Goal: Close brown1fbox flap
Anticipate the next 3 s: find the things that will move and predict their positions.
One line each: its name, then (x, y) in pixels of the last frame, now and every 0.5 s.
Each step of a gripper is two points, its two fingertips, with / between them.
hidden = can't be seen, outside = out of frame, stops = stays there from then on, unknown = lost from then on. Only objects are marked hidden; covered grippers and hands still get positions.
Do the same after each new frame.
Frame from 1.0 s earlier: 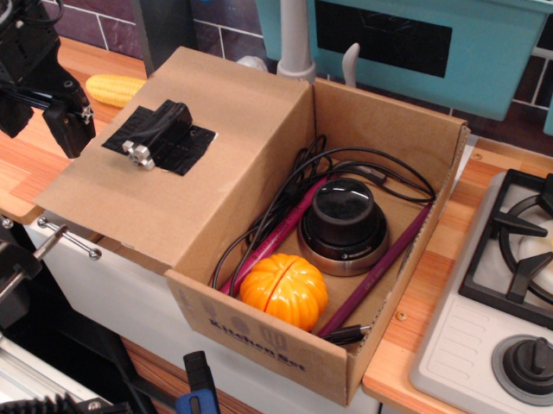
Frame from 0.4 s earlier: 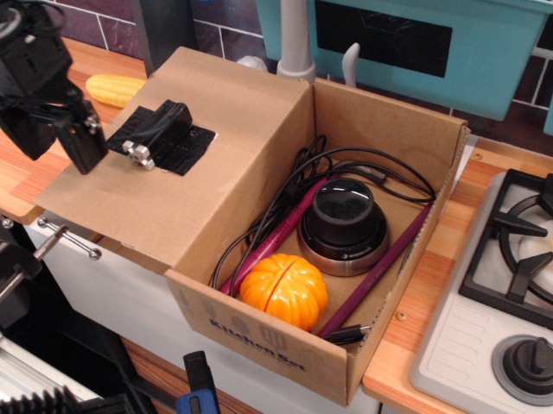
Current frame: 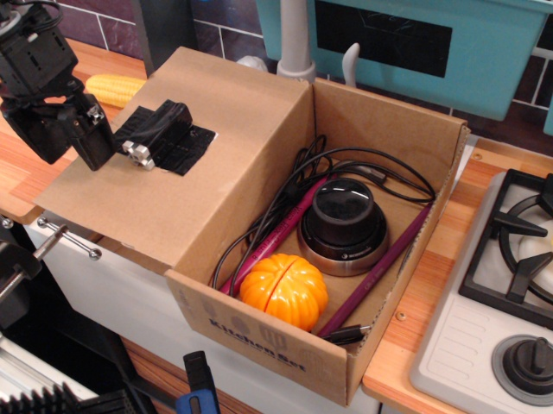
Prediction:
brown cardboard box with flap: (268, 211) (266, 207) (263, 201) (247, 200) (244, 211) (276, 236) (284, 247)
black robot gripper: (51, 161)/(98, 167) (54, 147)/(112, 148) (48, 117)/(129, 118) (51, 113)/(164, 140) (73, 138)/(204, 161) (197, 173)/(298, 173) (295, 160)/(400, 150)

